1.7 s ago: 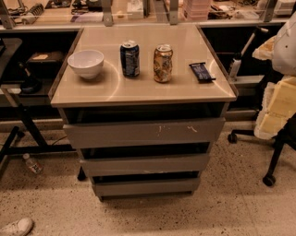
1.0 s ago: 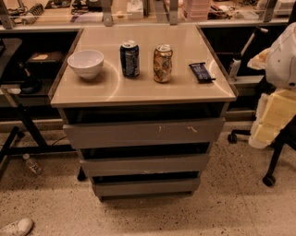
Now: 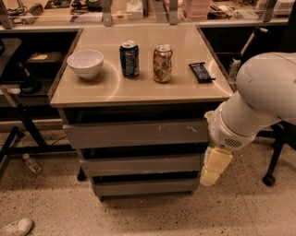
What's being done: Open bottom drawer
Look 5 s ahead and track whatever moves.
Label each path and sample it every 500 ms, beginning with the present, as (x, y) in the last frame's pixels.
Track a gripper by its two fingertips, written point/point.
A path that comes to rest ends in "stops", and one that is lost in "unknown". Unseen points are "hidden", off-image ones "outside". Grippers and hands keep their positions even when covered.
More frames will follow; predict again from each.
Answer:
robot gripper: (206, 115)/(206, 183) (200, 123)/(200, 189) (188, 137)/(187, 199) (177, 151)/(174, 209) (174, 158)/(170, 213) (173, 163)/(167, 216) (171, 168)/(164, 218) (170, 172)/(162, 220) (168, 173)/(160, 218) (169, 177)/(161, 219) (170, 179)/(161, 218)

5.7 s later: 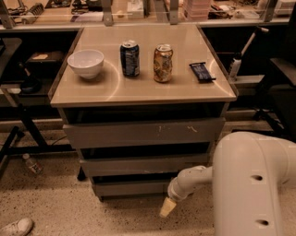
gray drawer: (146, 184) (146, 184) (146, 184) (146, 184) (146, 184) (146, 184) (146, 184) (146, 186) (146, 188) (146, 189) (146, 191)
robot gripper: (172, 179)/(162, 216) (173, 179)/(164, 214) (175, 178)/(165, 212) (176, 178)/(167, 210) (177, 178)/(168, 210) (177, 178)/(168, 210) (175, 178)/(167, 210) (175, 181)/(166, 213) (174, 184)/(166, 215) (176, 188)/(167, 219) (177, 191)/(168, 224)

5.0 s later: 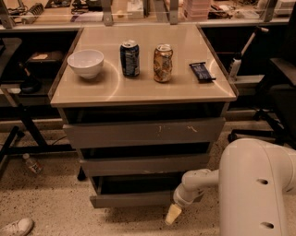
gray drawer: (146, 191) (146, 191) (146, 191) (146, 192) (146, 192) (146, 197) (147, 200) stops
robot gripper: (177, 191)/(168, 224) (176, 190)/(167, 221) (177, 187)/(167, 218) (177, 190)/(168, 220) (179, 193)/(171, 224) (184, 201)/(176, 230) (186, 206)/(179, 234) (187, 208)/(179, 234) (182, 200)/(175, 234) (178, 198)/(172, 234) (178, 201)/(172, 234)

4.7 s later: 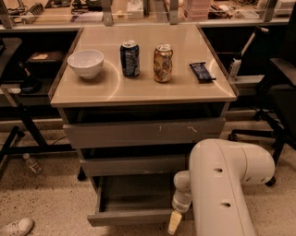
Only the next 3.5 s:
gray drawer: (147, 201) (147, 201) (147, 202) (147, 206) (148, 208) (148, 212) (148, 216) (148, 219)
robot gripper: (177, 197)/(171, 233) (178, 202)/(173, 234) (180, 209)/(175, 234) (182, 215)/(177, 234) (183, 218)/(178, 234) (184, 224)/(179, 234) (185, 232)/(180, 234) (188, 234)/(183, 234)

